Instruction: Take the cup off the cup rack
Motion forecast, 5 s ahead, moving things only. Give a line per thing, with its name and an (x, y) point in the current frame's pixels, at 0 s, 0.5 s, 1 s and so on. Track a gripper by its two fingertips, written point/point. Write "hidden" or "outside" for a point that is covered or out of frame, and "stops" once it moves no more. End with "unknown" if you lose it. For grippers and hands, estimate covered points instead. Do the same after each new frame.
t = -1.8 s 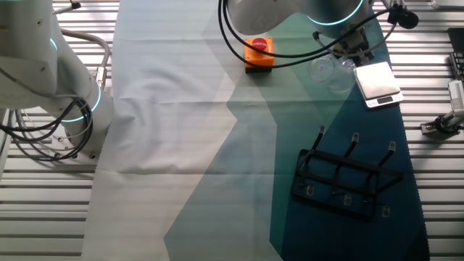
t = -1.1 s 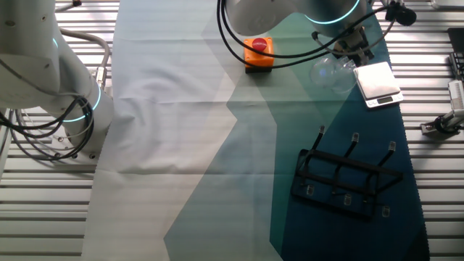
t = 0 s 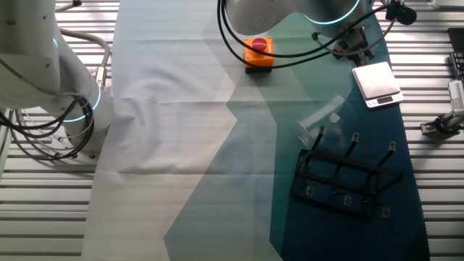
clear plastic mug: (327, 124) (334, 129) stops
gripper: (355, 54)/(359, 60) (352, 58)/(356, 63) (355, 67)/(360, 72) (366, 93)/(372, 97) (363, 91)/(369, 95) (366, 96)/(372, 99) (372, 104)/(372, 104) (368, 113)/(368, 113) (365, 121)/(371, 124) (361, 128)/(369, 131) (359, 131)/(367, 134)

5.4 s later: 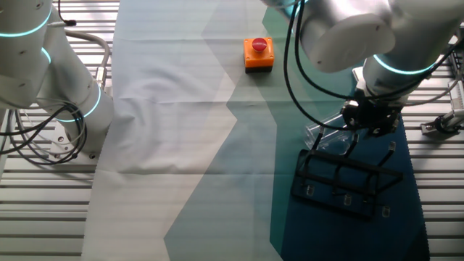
clear plastic mug: (335, 130) (333, 130) (329, 126) (327, 123) (325, 121) stops
gripper: (357, 133)/(365, 136) (353, 133)/(360, 137) (349, 127)/(356, 131) (345, 119)/(352, 123) (345, 120)/(352, 123) (345, 123)/(352, 125) (345, 125)/(353, 127) (345, 127)/(353, 129) stops

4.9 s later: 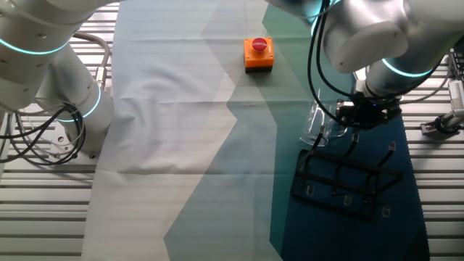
clear plastic mug: (323, 118) (320, 118) (323, 119) (323, 119) (322, 118) (324, 119) (326, 117) (329, 110) (331, 98) (332, 82) (329, 65)
gripper: (345, 130)/(353, 131) (342, 130)/(356, 132) (343, 130)/(351, 132) (344, 131)/(351, 132) (343, 131)/(350, 133) (344, 131)/(351, 133) (346, 132)/(350, 133) (348, 124)/(352, 126) (350, 115)/(353, 117) (350, 98)/(354, 100) (342, 81)/(346, 83)

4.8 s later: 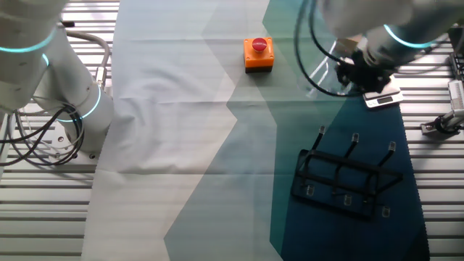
clear plastic mug: (331, 71) (324, 60) (324, 53) (328, 47) (329, 45) (333, 41) (336, 39) hidden hidden hidden (345, 29)
gripper: (344, 88)/(348, 90) (339, 75)/(343, 77) (343, 69)/(346, 72) (347, 64)/(350, 67) (348, 63)/(351, 66) (353, 57)/(356, 60) stops

